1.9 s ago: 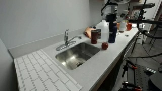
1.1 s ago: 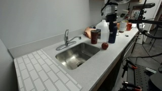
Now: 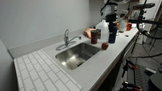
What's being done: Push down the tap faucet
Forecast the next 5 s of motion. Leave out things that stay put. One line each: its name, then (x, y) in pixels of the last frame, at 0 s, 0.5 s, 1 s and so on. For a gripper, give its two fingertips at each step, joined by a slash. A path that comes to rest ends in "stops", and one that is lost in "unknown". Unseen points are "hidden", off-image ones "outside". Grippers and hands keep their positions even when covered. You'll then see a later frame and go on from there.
gripper: (111, 36)/(111, 37) (105, 37)/(106, 40) (103, 38)/(103, 41) (94, 26)/(92, 27) (94, 17)/(91, 18) (93, 18)/(91, 19) (83, 21)/(80, 22) (75, 22)/(71, 23) (74, 24)/(70, 25) (67, 27)/(62, 29) (64, 26)/(59, 28)

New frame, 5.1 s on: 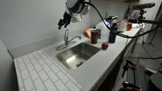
gripper: (65, 27)/(59, 29) (65, 30)/(60, 31) (67, 32)/(61, 33) (71, 34)/(65, 34) (69, 32)/(63, 32) (67, 27)/(61, 28) (71, 31)/(66, 33) (74, 35)/(68, 38) (75, 35)/(68, 38) (75, 33)/(69, 36) (74, 32)/(68, 35)

